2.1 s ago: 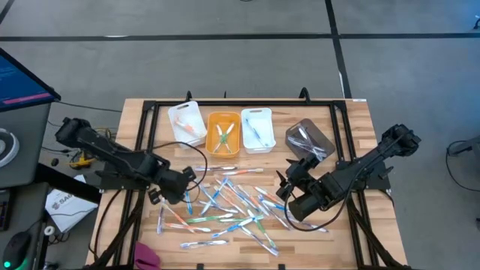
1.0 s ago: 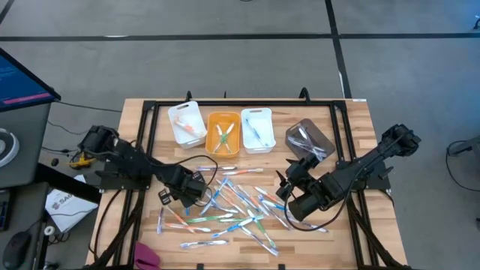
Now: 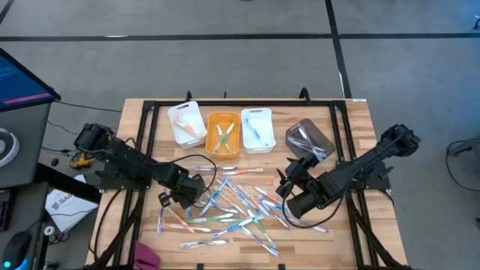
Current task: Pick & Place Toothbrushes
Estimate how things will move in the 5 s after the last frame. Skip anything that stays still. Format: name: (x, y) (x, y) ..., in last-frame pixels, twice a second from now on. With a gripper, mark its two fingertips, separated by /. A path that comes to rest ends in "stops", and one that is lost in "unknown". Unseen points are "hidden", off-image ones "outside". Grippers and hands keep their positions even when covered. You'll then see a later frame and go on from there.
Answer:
blue wrapped toothbrush: (188, 200) (191, 198) (193, 188) (193, 181) (196, 191) (207, 194) (221, 194) (234, 194) (240, 192) stops
robot's left gripper: (187, 195)/(184, 197) (189, 193)/(187, 194) (193, 185)/(192, 186) (194, 181)/(194, 182) (196, 189)/(196, 189) (203, 201)/(203, 202) (219, 193)/(218, 193) (234, 192)/(234, 192) (239, 190)/(238, 191) stops
robot's right gripper: (277, 168)/(287, 158) (277, 168)/(286, 158) (277, 168)/(286, 158) (277, 168)/(286, 158) (277, 168)/(286, 158) (273, 170)/(282, 160) (268, 175)/(276, 164) (259, 189)/(264, 175) (255, 204)/(257, 188) (247, 201)/(249, 185) (241, 201)/(239, 184)

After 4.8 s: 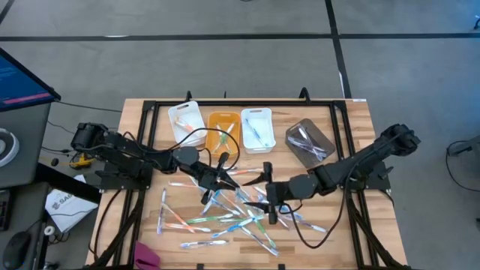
blue wrapped toothbrush: (241, 191) (241, 190) (241, 189) (241, 188) (241, 189) (240, 191) (247, 187) (259, 173) (266, 141) (264, 135) (261, 130)
robot's left gripper: (240, 189)/(239, 190) (240, 185)/(240, 185) (241, 183)/(241, 184) (241, 184)/(241, 184) (241, 184)/(241, 185) (241, 183)/(240, 186) (243, 176)/(240, 187) (236, 167)/(233, 178) (217, 162)/(216, 173) (211, 163)/(210, 174) (205, 167)/(204, 177)
robot's right gripper: (243, 202)/(242, 186) (240, 201)/(238, 187) (237, 193)/(236, 181) (225, 201)/(223, 192) (228, 199)/(227, 194) (229, 195)/(229, 194) (235, 190)/(235, 189) (252, 161)/(253, 161) (251, 121)/(252, 121) (249, 112)/(249, 112) (249, 119)/(250, 119)

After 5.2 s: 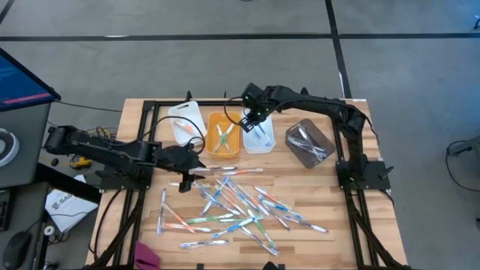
robot's left gripper: (205, 167)/(205, 177) (206, 168)/(205, 177) (206, 168)/(205, 177) (206, 167)/(205, 177) (206, 167)/(205, 177) (206, 168)/(205, 177) (206, 168)/(205, 178) (205, 176)/(201, 186) (202, 181)/(197, 190) stops
robot's right gripper: (250, 121)/(251, 121) (250, 127)/(251, 127) (247, 131)/(253, 125) (249, 129)/(257, 121) (258, 156)/(264, 144) (263, 178)/(269, 163) (285, 180)/(294, 167) (278, 171)/(287, 159) (274, 173)/(282, 161) stops

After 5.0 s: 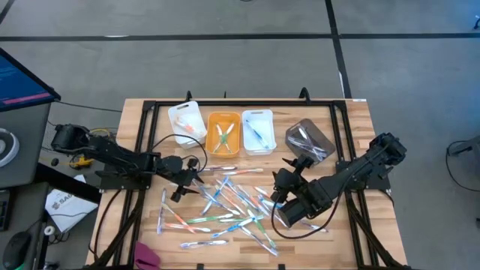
blue wrapped toothbrush: (203, 188) (203, 188) (204, 188) (205, 187) (207, 183) (209, 181) (211, 185) (213, 184) (214, 183) (218, 182) (223, 182)
robot's left gripper: (204, 184)/(200, 193) (205, 185)/(201, 194) (203, 188)/(202, 191) (205, 187)/(205, 187) (207, 183)/(206, 183) (206, 182)/(205, 183) (210, 185)/(209, 185) (212, 183)/(211, 184) (212, 183)/(211, 184) (214, 181)/(214, 182) (226, 183)/(225, 184)
robot's right gripper: (273, 170)/(282, 158) (273, 170)/(282, 158) (273, 171)/(282, 158) (268, 173)/(277, 161) (262, 172)/(272, 160) (255, 173)/(264, 160) (283, 162)/(293, 150) (300, 154)/(311, 144) (279, 186)/(283, 170) (252, 188)/(253, 171) (244, 200)/(243, 183)

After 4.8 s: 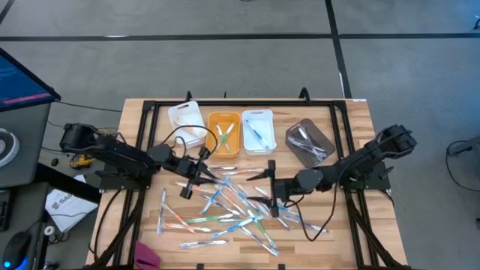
blue wrapped toothbrush: (221, 181) (226, 183) (231, 184) (233, 184) (233, 184) (233, 184) (233, 184) (234, 183) (235, 180) (244, 161) (257, 134)
robot's left gripper: (220, 181)/(220, 182) (230, 184)/(230, 185) (233, 184)/(233, 185) (233, 184)/(233, 185) (233, 184)/(233, 185) (233, 183)/(233, 184) (234, 183)/(233, 184) (234, 182)/(234, 183) stops
robot's right gripper: (246, 197)/(246, 181) (242, 199)/(241, 181) (241, 195)/(240, 178) (240, 194)/(240, 177) (239, 191)/(239, 174) (236, 190)/(235, 173) (234, 189)/(232, 172) (233, 181)/(233, 176) (233, 180)/(233, 179) (245, 164)/(245, 163) (257, 126)/(257, 126)

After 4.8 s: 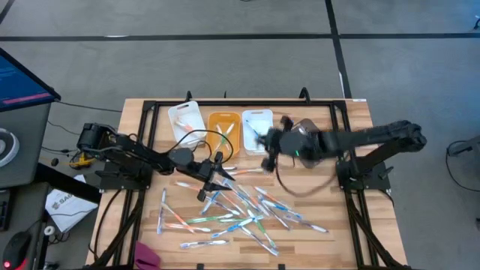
blue wrapped toothbrush: (255, 135) (260, 133) (265, 131) (263, 133) stops
robot's left gripper: (235, 181)/(232, 189) (234, 178)/(232, 185) (232, 177)/(230, 183) (232, 177)/(231, 183) (233, 177)/(231, 183) (233, 177)/(231, 183) (233, 177)/(231, 183) (232, 178)/(230, 183) (231, 179)/(229, 185) (221, 181)/(218, 188) (208, 186)/(202, 196)
robot's right gripper: (256, 140)/(257, 139) (255, 115)/(256, 114) (260, 121)/(260, 121) (259, 123)/(260, 122) (258, 126)/(259, 126) (255, 128)/(260, 124) (261, 131)/(268, 124) (260, 151)/(265, 140) (263, 185)/(267, 172) (267, 199)/(270, 186) (261, 202)/(263, 189)

